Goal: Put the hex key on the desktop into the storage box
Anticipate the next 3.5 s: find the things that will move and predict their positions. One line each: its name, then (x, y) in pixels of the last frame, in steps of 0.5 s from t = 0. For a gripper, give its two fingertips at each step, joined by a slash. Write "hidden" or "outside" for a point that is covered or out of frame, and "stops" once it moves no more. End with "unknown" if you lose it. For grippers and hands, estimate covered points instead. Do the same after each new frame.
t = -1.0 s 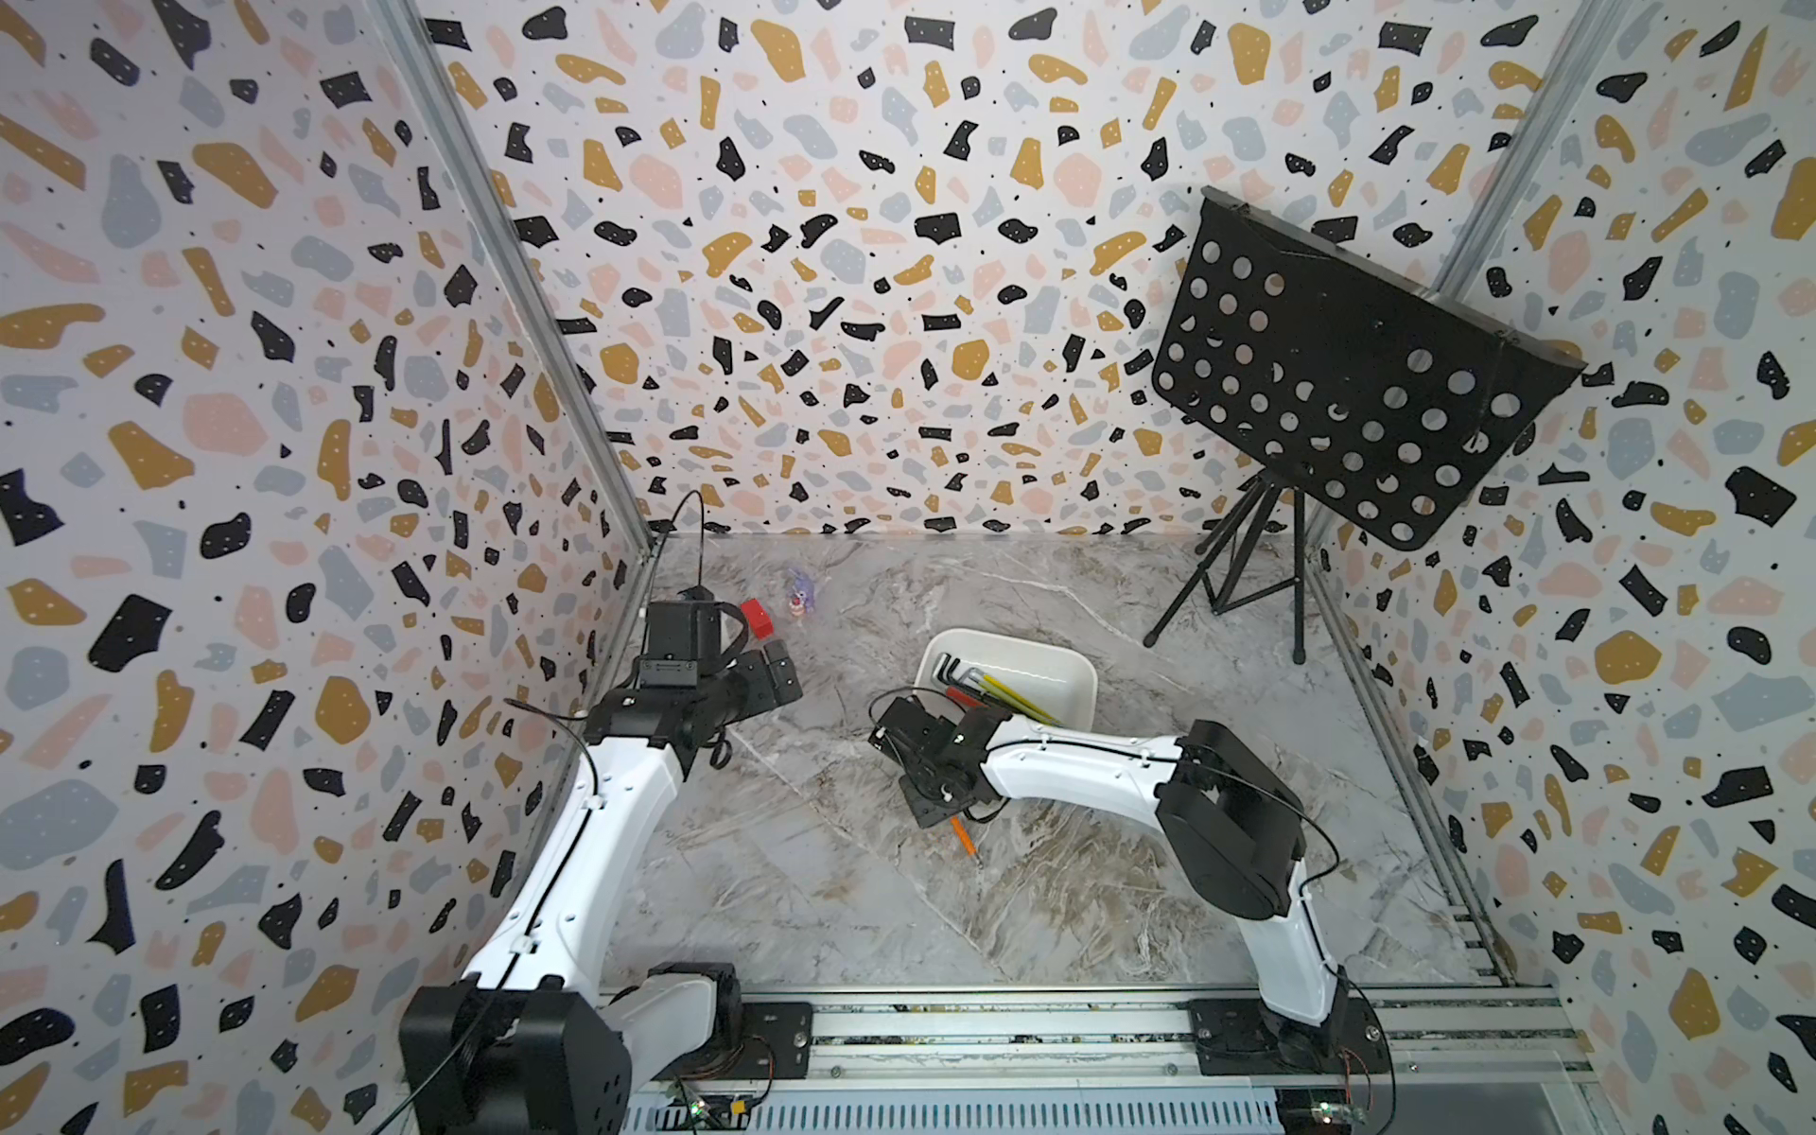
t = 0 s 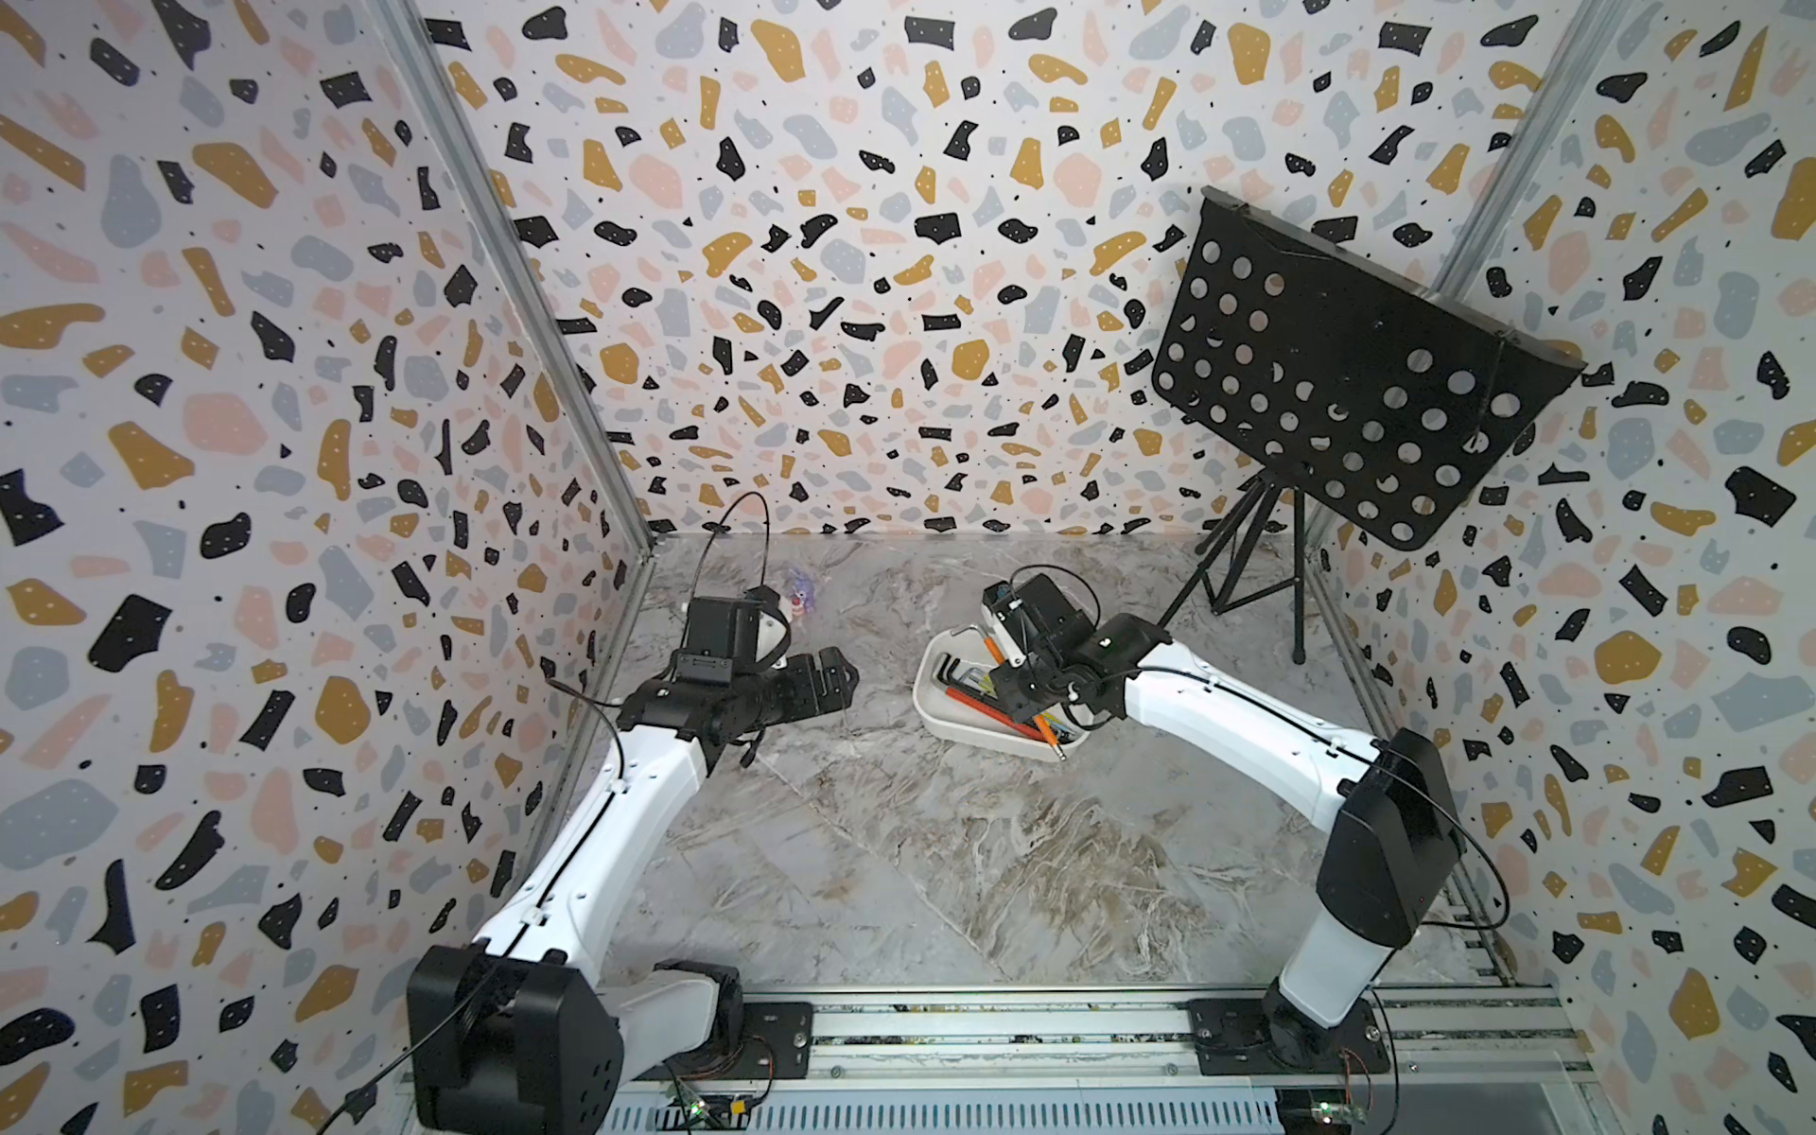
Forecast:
left gripper: (854, 695)/(848, 661) (857, 696)/(851, 662) (850, 703)/(844, 669) (831, 738)/(825, 698) (807, 726)/(726, 718) (806, 721)/(699, 726) stops
right gripper: (1002, 692)/(1021, 684) (1001, 699)/(1024, 690) (993, 706)/(1016, 697) (998, 694)/(1024, 687) (1089, 717)/(1135, 712) (1171, 738)/(1261, 734) (1200, 729)/(1305, 729) (1198, 723)/(1305, 727)

